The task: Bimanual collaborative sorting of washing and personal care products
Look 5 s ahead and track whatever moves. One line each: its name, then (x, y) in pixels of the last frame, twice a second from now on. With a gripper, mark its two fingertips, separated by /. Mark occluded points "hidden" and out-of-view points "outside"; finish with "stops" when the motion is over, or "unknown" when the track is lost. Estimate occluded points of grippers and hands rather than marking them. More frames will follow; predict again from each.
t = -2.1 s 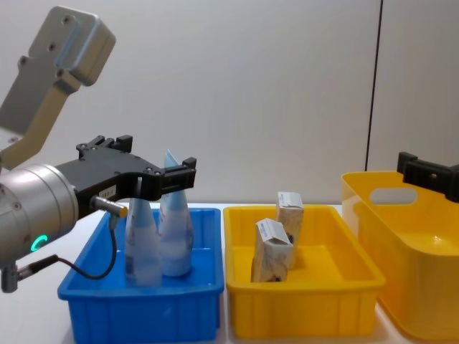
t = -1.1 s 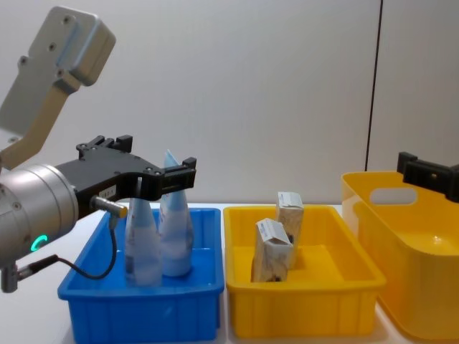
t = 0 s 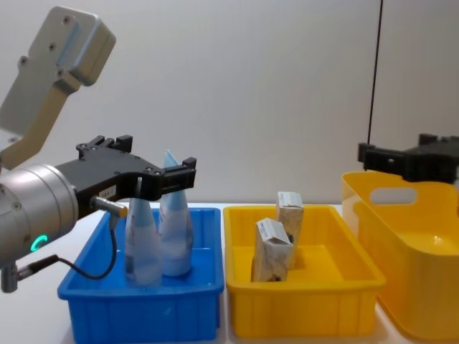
right gripper: (361, 153)/(422, 142) (311, 162)/(366, 153) (267, 186)/(317, 176) (257, 199)/(304, 188) (253, 218)/(297, 207) (243, 239)/(287, 228) (234, 251)/(278, 238) (235, 249)/(277, 237) (241, 243)/(275, 233) (252, 238)/(270, 232) (257, 234)/(267, 231)

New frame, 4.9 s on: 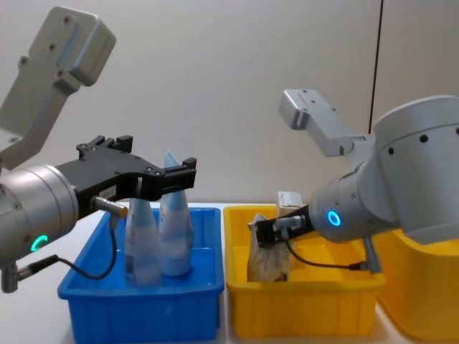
white soap carton: (268, 258) (268, 257) (267, 239) (273, 174) (327, 101) (367, 74) (398, 77) (428, 81) (428, 121) (423, 184) (415, 235)
right gripper: (257, 234)/(267, 231) (258, 233)/(267, 229) (258, 213)/(267, 209) (268, 145)/(277, 142) (321, 72)/(330, 70) (361, 45)/(370, 43) (392, 49)/(400, 48) (422, 54)/(431, 52) (420, 94)/(429, 92) (415, 115)/(438, 110) (409, 133)/(447, 125)

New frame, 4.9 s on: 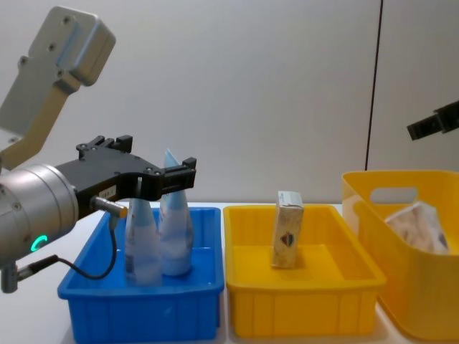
white soap carton: (418, 234) (404, 242) (398, 245) stops
light blue and white tube: (142, 236) (142, 236) (142, 236) (142, 236) (142, 236) (142, 236) (142, 236) (137, 233) (137, 233) (135, 230) (134, 227)
left gripper: (128, 142)/(191, 168) (110, 156)/(176, 177) (105, 175)/(170, 193) (114, 196)/(177, 214) (120, 206)/(180, 223) (120, 206)/(174, 222) (119, 206)/(168, 220) (134, 211)/(154, 216) (136, 211)/(151, 216) (136, 208)/(151, 212) (135, 204)/(151, 209)
right gripper: (410, 133)/(446, 125) (406, 137)/(453, 127) stops

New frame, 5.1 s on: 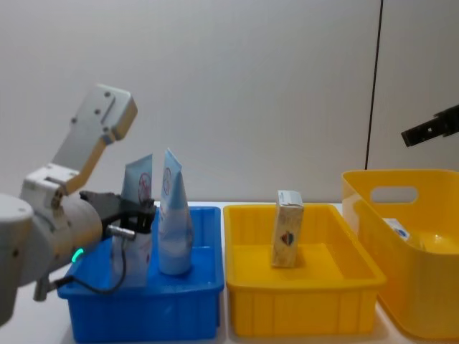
light blue and white tube: (133, 226) (98, 158) (68, 66) (109, 16) (153, 7) (178, 7) (185, 13) (186, 18) (188, 24) (190, 26) (193, 25)
left gripper: (135, 203)/(151, 208) (99, 136)/(116, 141) (68, 48)/(86, 51) (106, 0)/(125, 0) (151, 0)/(168, 0) (176, 0)/(193, 0) (182, 0)/(199, 1) (184, 1)/(201, 3) (186, 1)/(204, 4) (189, 1)/(206, 4) (191, 0)/(209, 2)
right gripper: (404, 138)/(455, 128) (403, 138)/(454, 126) (391, 135)/(439, 116) (360, 127)/(404, 99) (335, 130)/(376, 99) (298, 128)/(336, 93) (268, 117)/(305, 81) (248, 102)/(285, 68) (228, 87)/(265, 54) (205, 81)/(244, 48) (179, 80)/(221, 48)

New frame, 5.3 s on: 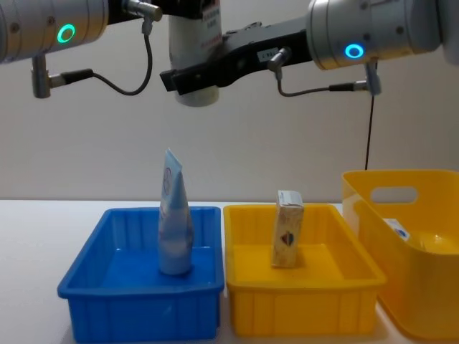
light blue and white tube: (194, 25) (193, 26) (193, 27) (191, 29) (189, 32) (218, 37) (270, 43) (343, 56) (418, 91) (446, 130) (448, 133)
left gripper: (193, 0)/(210, 1) (192, 0)/(209, 2) (191, 0)/(209, 2) (186, 0)/(216, 1) (177, 0)/(229, 0) (173, 0)/(235, 1) stops
right gripper: (164, 80)/(207, 47) (162, 74)/(200, 48) (163, 72)/(190, 53) (164, 72)/(185, 57) (165, 72)/(183, 58) (200, 76)/(216, 62) (256, 80)/(272, 67) (332, 92)/(347, 80) (409, 125)/(423, 113) (442, 162)/(455, 148) (449, 163)/(457, 149)

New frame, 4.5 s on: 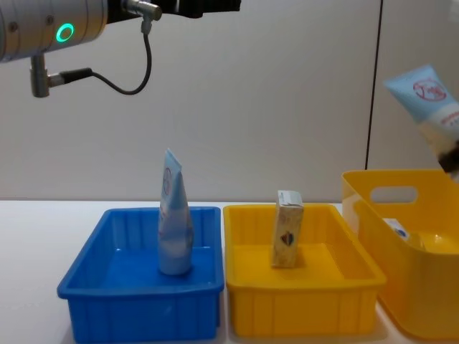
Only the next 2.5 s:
light blue and white tube: (446, 130) (448, 133) (451, 136) (450, 136) (441, 249) (441, 258)
right gripper: (442, 162)/(455, 148) (449, 163)/(457, 149) (456, 163)/(458, 150) (457, 161)/(458, 148) (449, 168)/(458, 143) (445, 170)/(458, 140)

